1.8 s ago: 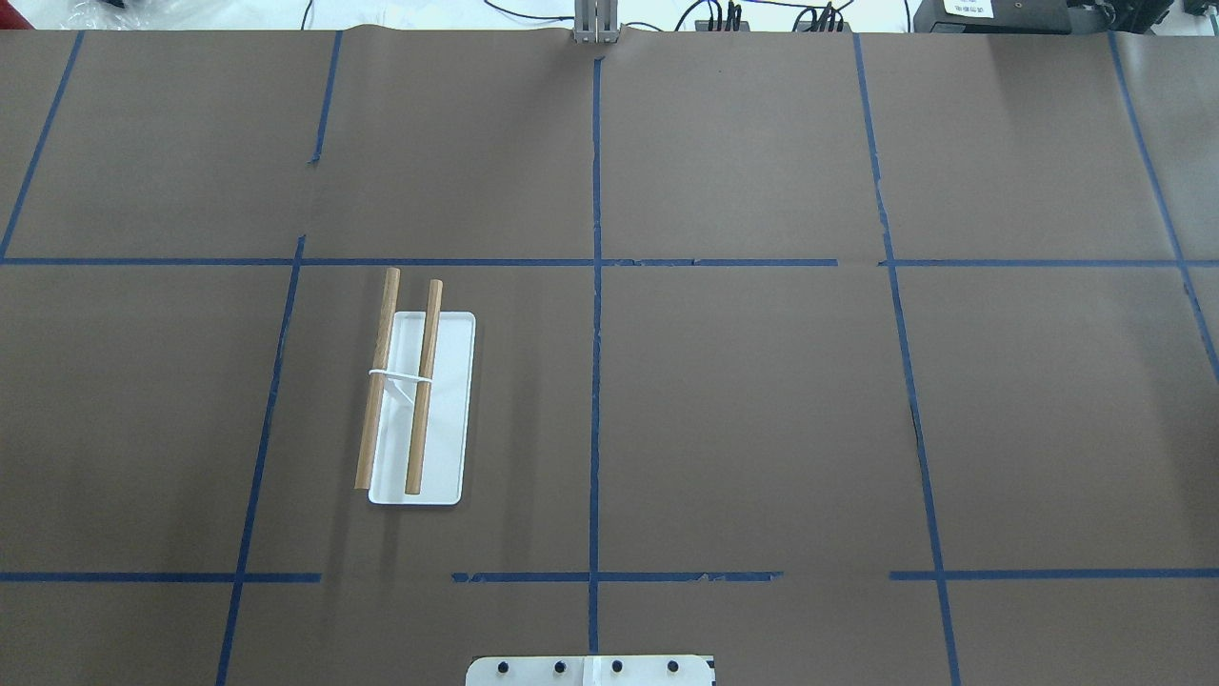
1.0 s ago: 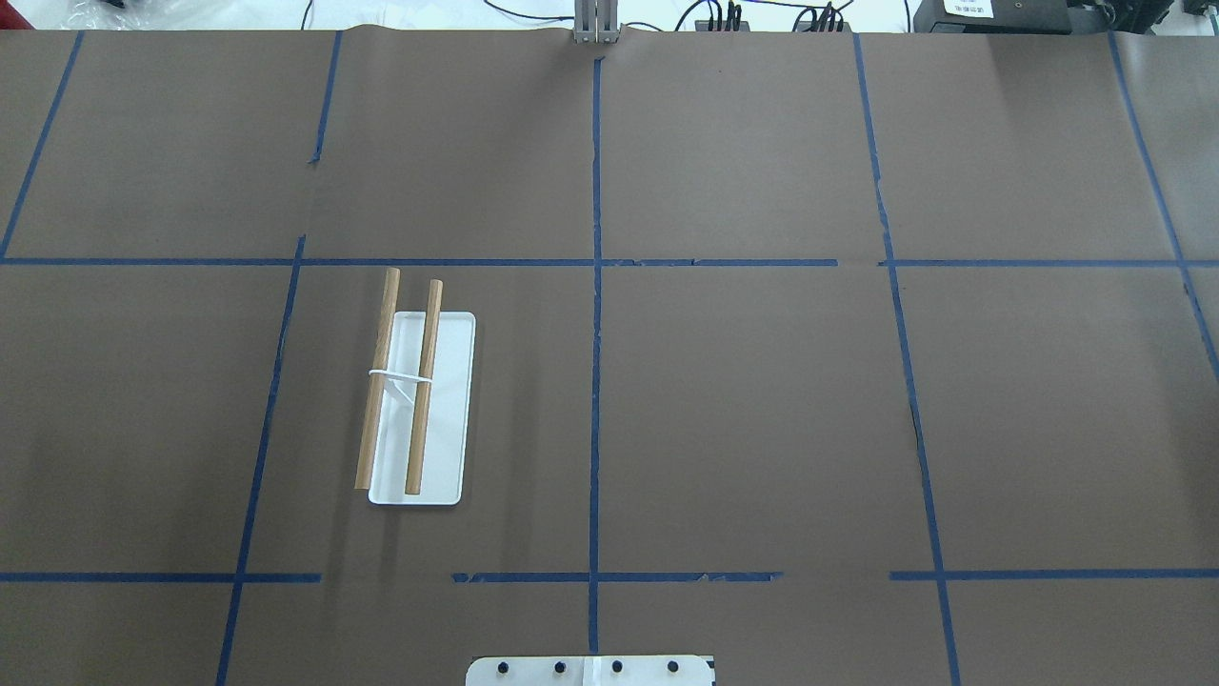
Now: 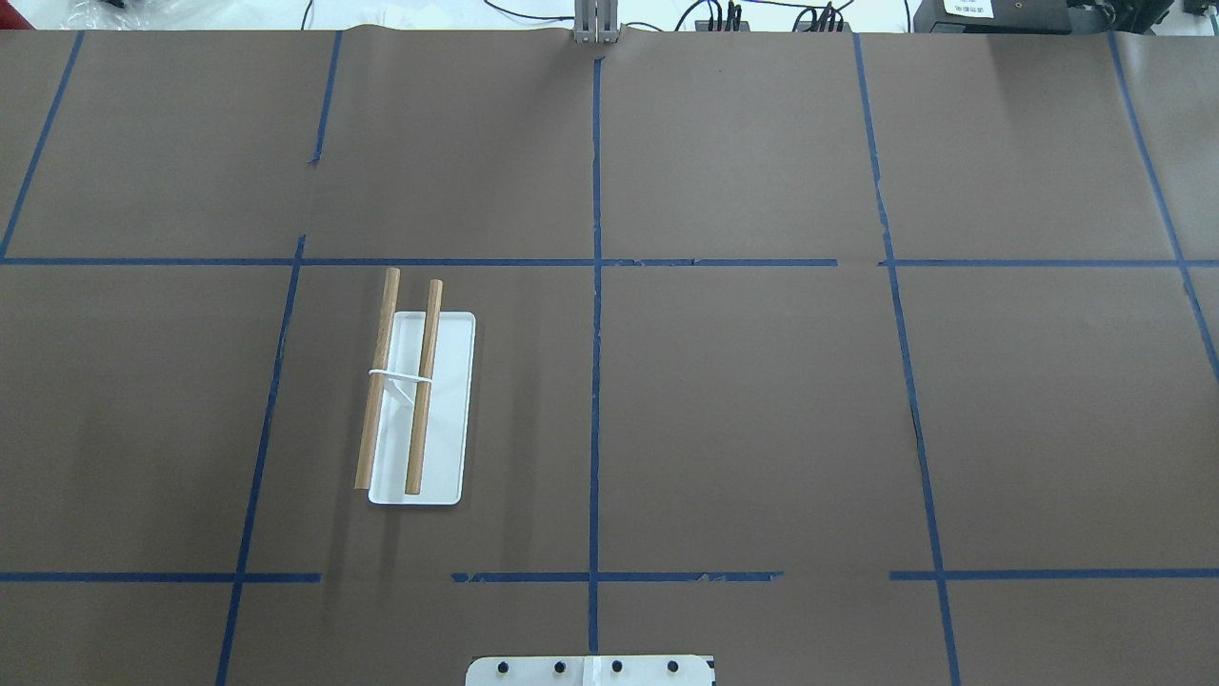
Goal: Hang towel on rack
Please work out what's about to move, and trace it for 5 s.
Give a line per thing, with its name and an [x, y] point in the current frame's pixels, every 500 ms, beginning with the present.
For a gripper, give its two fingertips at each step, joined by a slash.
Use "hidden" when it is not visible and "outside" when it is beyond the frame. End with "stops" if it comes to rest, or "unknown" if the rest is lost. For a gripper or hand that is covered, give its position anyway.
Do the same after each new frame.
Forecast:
purple towel: hidden hidden hidden hidden hidden hidden hidden hidden [968, 137] [769, 206] [677, 246]
robot's left gripper: outside outside outside outside outside outside outside outside outside/[1, 72] [165, 82]/[222, 76] [385, 145]/[437, 125]
robot's right gripper: outside outside outside outside outside outside outside outside [1010, 131]/[1015, 129] [798, 215]/[803, 212] [664, 275]/[669, 272]

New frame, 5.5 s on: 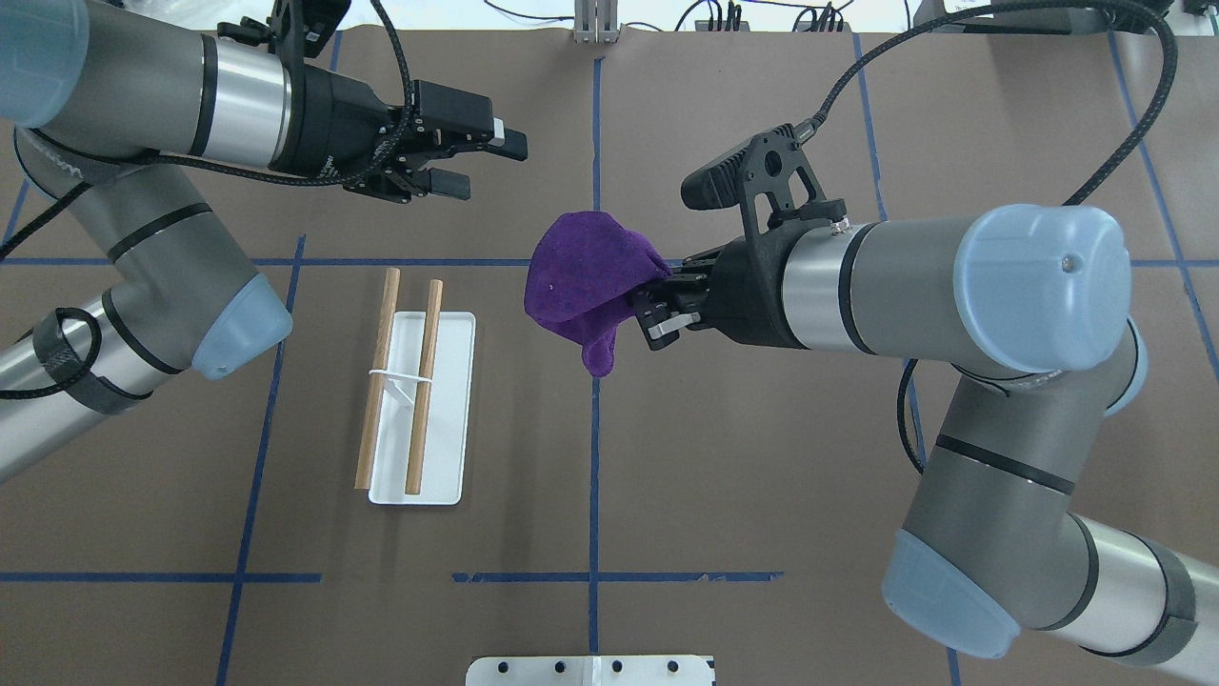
purple towel: [592, 282] [588, 280] [588, 282] [585, 284] [583, 286] [578, 297] [575, 290] [572, 259] [563, 236] [527, 308] [482, 381]
robot's left gripper: [472, 188]/[526, 152] [528, 247]/[582, 207] [558, 265]/[607, 230] [584, 259]/[601, 246] [592, 252]/[595, 250] [591, 248]/[593, 246] [590, 240]/[592, 238] [577, 164]/[578, 161] [572, 181]/[575, 179] [512, 258]/[515, 256] [480, 349]/[483, 348]
robot's right gripper: [627, 291]/[632, 288] [622, 288]/[626, 285] [621, 290]/[626, 286] [623, 289]/[627, 286] [626, 296]/[633, 291] [649, 317]/[696, 289] [805, 282]/[872, 255] [970, 197]/[1046, 178] [1112, 165]/[1198, 139] outside outside

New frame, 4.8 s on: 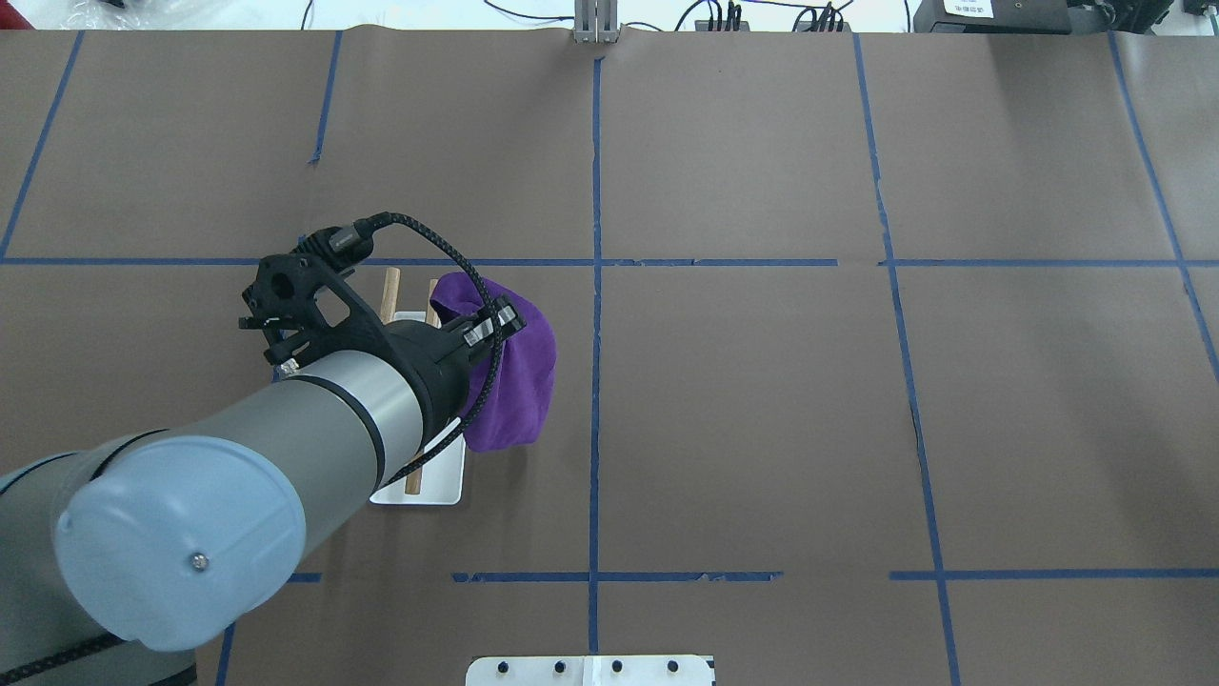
purple towel: [495, 362] [462, 409] [426, 387] [420, 376] stops
robot's left gripper: [494, 319]/[497, 318] [448, 367]/[450, 365] [361, 338]/[363, 336] [318, 320]/[320, 317] [308, 325]/[319, 316] [264, 337]/[322, 299] [249, 374]/[335, 336] [222, 336]/[318, 313] [136, 227]/[235, 227] outside/[50, 176] outside

